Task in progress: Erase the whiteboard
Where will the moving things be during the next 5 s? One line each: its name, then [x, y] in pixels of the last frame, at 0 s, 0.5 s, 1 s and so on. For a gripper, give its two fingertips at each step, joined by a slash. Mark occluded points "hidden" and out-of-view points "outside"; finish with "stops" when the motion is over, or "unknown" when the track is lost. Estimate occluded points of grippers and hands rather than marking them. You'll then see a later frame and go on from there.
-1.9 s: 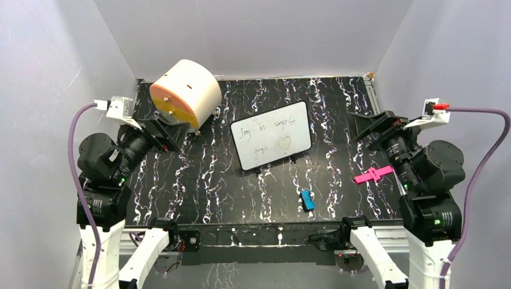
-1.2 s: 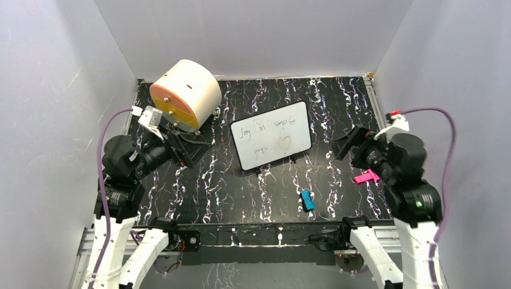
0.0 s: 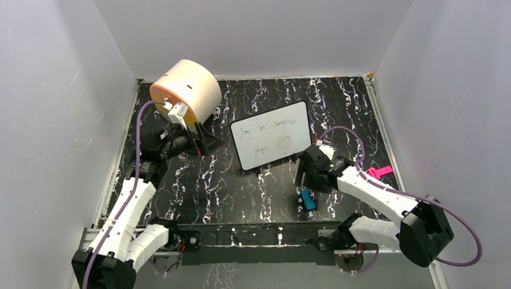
blue eraser: [307, 200] [307, 200] [307, 200] [305, 199] [299, 183] [291, 167] [284, 152] [277, 143] [268, 137] [257, 134] [253, 141]
robot's left gripper: [210, 139]/[224, 141] [210, 140]/[224, 142] [209, 140]/[224, 142] [211, 147]/[224, 147] [221, 147]/[231, 147] [235, 125]/[241, 126] [234, 121]/[237, 123] [237, 127]/[237, 127] stops
robot's right gripper: [298, 186]/[315, 190] [298, 197]/[309, 199] [303, 202]/[309, 203] [301, 199]/[306, 200] [292, 178]/[297, 178] [288, 162]/[293, 163] [280, 151]/[285, 150] [273, 141]/[277, 140] [263, 138]/[267, 137] [252, 134]/[256, 132] [249, 143]/[252, 140]

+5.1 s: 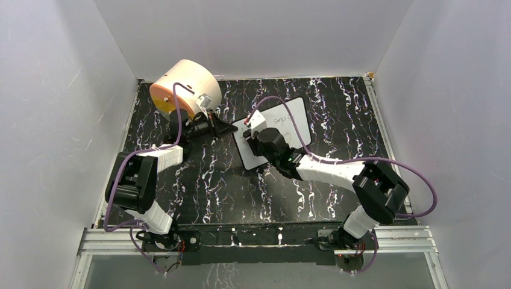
blue eraser: [253, 143] [253, 140] [249, 132] [256, 135] [254, 125] [251, 139] [248, 137] [251, 145] [252, 149] [253, 148] [259, 132]
robot's right gripper: [249, 140]/[252, 138] [251, 137]/[255, 135] [248, 133]/[252, 131] [255, 132]/[259, 131] [249, 133]/[253, 131] [248, 141]/[252, 139] [247, 137]/[250, 136] [249, 141]/[252, 139] [247, 131]/[250, 130] [246, 151]/[249, 150] [252, 138]/[256, 137]

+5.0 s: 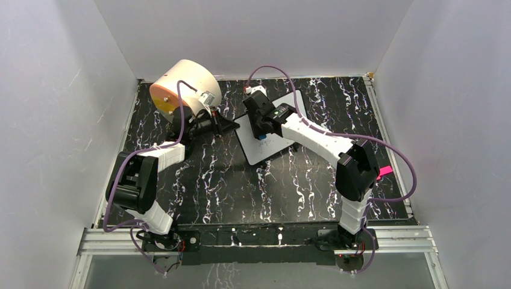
blue eraser: [259, 132] [249, 138] [260, 137] [279, 122] [278, 120] [272, 122] [273, 123] [269, 127] [261, 132] [262, 130] [268, 127]
robot's left gripper: [240, 125]/[240, 125] [240, 125]/[240, 125] [243, 123]/[243, 123] [244, 127]/[248, 130] [242, 134]/[247, 137] [251, 138]/[251, 138] [251, 142]/[251, 142] [249, 145]/[249, 145] stops
robot's right gripper: [256, 131]/[260, 130] [243, 137]/[247, 135] [249, 144]/[252, 142] [278, 119]/[281, 119] [274, 119]/[278, 118] [269, 123]/[273, 122] [270, 124]/[274, 123] [260, 136]/[264, 134] [266, 130]/[269, 129] [262, 130]/[265, 129] [265, 123]/[269, 122]

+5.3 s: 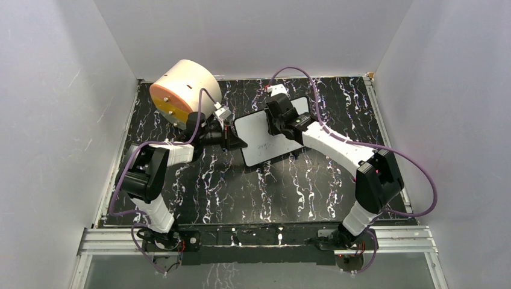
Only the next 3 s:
blue eraser: [273, 125] [268, 125] [272, 124] [279, 124] [279, 122] [287, 120] [286, 116]
robot's right gripper: [271, 126]/[274, 125] [254, 130]/[258, 128] [276, 125]/[280, 124] [273, 128]/[277, 126] [283, 118]/[286, 118] [276, 126]/[279, 125] [290, 113]/[294, 112]

